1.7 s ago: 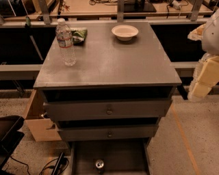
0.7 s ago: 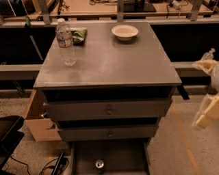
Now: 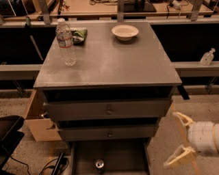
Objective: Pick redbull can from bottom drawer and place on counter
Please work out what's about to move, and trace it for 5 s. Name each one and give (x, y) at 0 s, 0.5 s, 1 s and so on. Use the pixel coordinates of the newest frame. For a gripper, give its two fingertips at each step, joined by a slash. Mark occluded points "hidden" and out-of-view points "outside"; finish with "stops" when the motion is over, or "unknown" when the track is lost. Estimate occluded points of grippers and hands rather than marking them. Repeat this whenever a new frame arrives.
robot gripper: (173, 113)/(166, 165) (174, 127)/(166, 173) (175, 130)/(167, 174) (165, 135)/(156, 174) (153, 140)/(146, 174) (141, 145)/(134, 174) (133, 146)/(126, 174) (127, 146)/(120, 174) (120, 145)/(115, 174) (113, 145)/(110, 174) (107, 145)/(106, 174)

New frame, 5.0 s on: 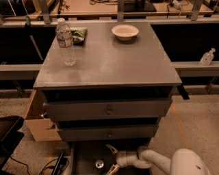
blue and silver Red Bull can: (100, 166) (100, 166) (100, 166) (100, 166) (101, 164) (104, 162) (106, 160) (114, 158) (120, 158) (129, 151) (143, 131)
robot gripper: (107, 145)/(106, 174) (101, 148)/(101, 174) (96, 154)/(95, 174) (95, 158)/(94, 172) (96, 158)/(95, 168) (99, 155)/(98, 165) (101, 152)/(100, 161) (109, 148)/(106, 158) (115, 146)/(111, 157) (124, 138)/(119, 149) (139, 116)/(133, 125)

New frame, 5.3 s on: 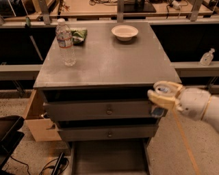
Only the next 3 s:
blue and silver Red Bull can: (160, 101) (167, 74) (165, 52) (159, 50) (153, 49) (149, 48) (148, 47)
robot gripper: (155, 85)/(149, 93) (163, 58)/(158, 64) (164, 36)/(158, 41) (157, 35)/(152, 40) (151, 34)/(145, 39) (146, 33)/(141, 38) (145, 32)/(140, 38)

